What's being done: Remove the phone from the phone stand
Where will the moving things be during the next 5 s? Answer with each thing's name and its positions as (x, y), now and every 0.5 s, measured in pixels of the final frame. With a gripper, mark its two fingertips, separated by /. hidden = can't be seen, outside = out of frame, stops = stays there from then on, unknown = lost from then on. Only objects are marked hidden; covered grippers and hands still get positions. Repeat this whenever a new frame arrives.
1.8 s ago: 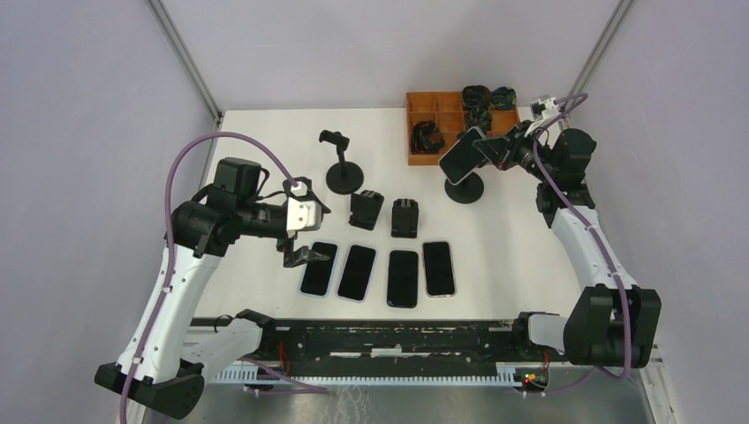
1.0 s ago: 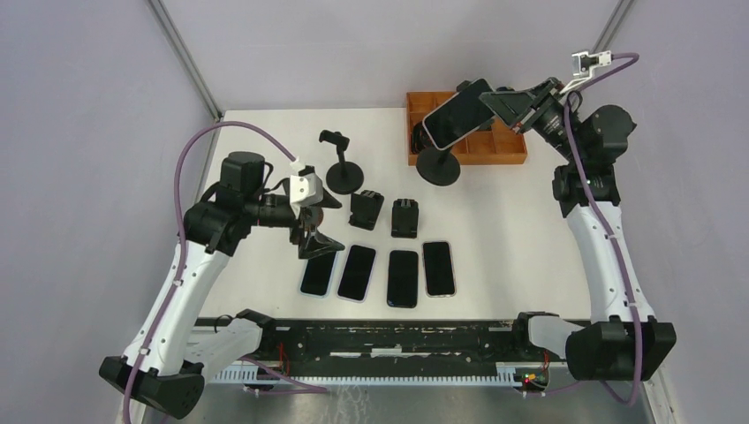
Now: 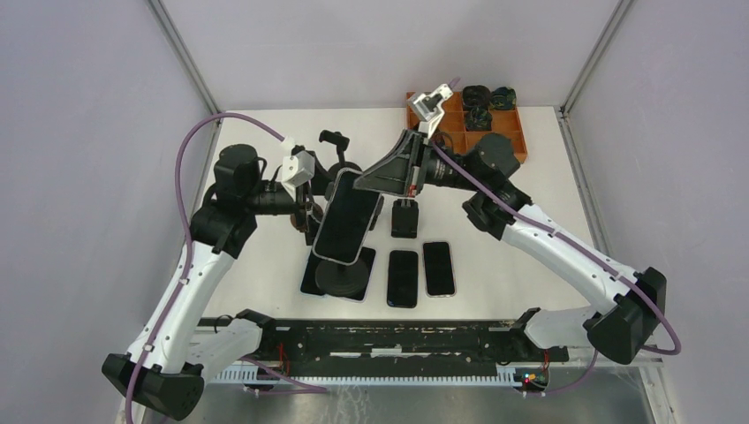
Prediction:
black smartphone: (346, 217) (338, 233) (342, 249) (345, 263) (346, 263) (348, 260) (365, 230) (405, 168) (448, 210) (464, 240) (470, 250)
black phone stand with round base: (344, 253) (334, 265) (329, 273) (325, 279) (325, 280) (324, 281) (321, 281) (320, 282) (323, 277) stops
robot's left gripper: (354, 194)/(355, 230) (351, 220)/(350, 234) (344, 240)/(342, 252) (342, 243)/(340, 256) (340, 250)/(337, 262) (339, 251)/(336, 264) (328, 265)/(325, 278) (324, 267)/(321, 280) (326, 258)/(323, 272) stops
robot's right gripper: (354, 179)/(354, 178) (343, 194)/(342, 193) (349, 204)/(345, 191) (349, 243)/(341, 223) (336, 243)/(334, 240) (341, 236)/(339, 233) (362, 183)/(361, 180) (401, 141)/(401, 138) (447, 203)/(450, 202) (455, 217)/(458, 216) (457, 229)/(471, 225)

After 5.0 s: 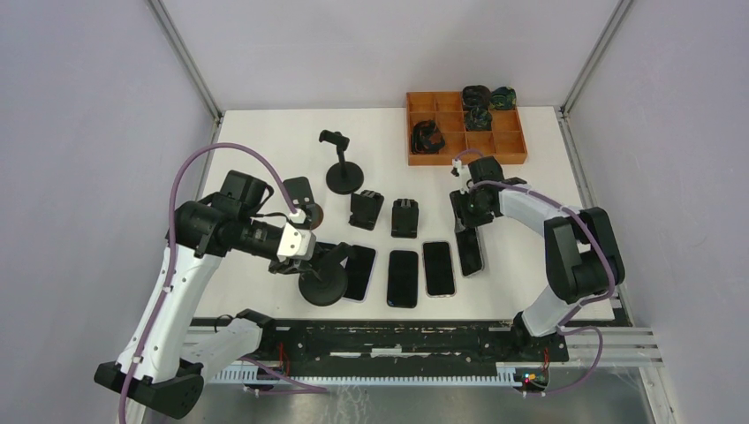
black phone stand with round base: (325, 275) (326, 276) (326, 276) (327, 276) (342, 259) (396, 193) (433, 160) (441, 166) stops
robot's left gripper: (328, 257)/(325, 271) (329, 258)/(325, 272) (330, 257)/(327, 270) (330, 257)/(327, 270) (335, 239)/(325, 282) (331, 218)/(329, 261) (326, 208)/(330, 250) (320, 203)/(332, 238) (311, 189)/(330, 221) (248, 175)/(278, 190) (248, 215)/(275, 220)
robot's right gripper: (457, 229)/(470, 225) (451, 188)/(482, 180) (369, 220)/(377, 193) (332, 266)/(330, 244) (337, 248)/(337, 242) (404, 148)/(408, 145) (430, 126)/(436, 125) (432, 133)/(438, 131) (446, 139)/(473, 132) (492, 134)/(531, 132) (519, 227)/(554, 237)

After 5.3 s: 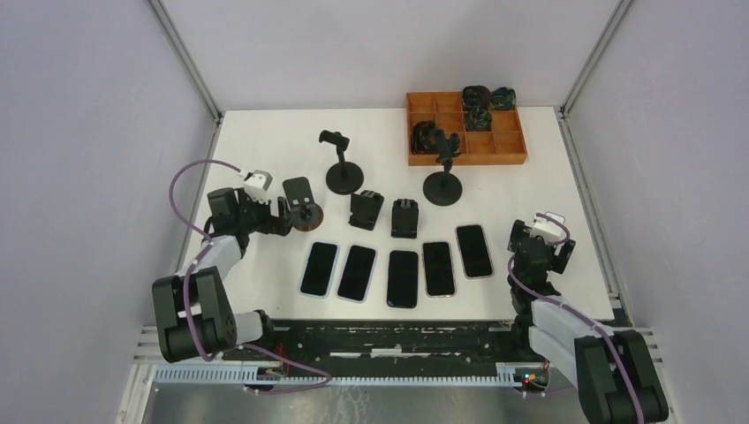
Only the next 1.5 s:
robot's left gripper: (269, 211)/(295, 217) (274, 200)/(300, 205) stops
robot's right gripper: (528, 232)/(561, 245) (532, 212)/(565, 227) (510, 200)/(546, 205) (512, 203)/(548, 208)

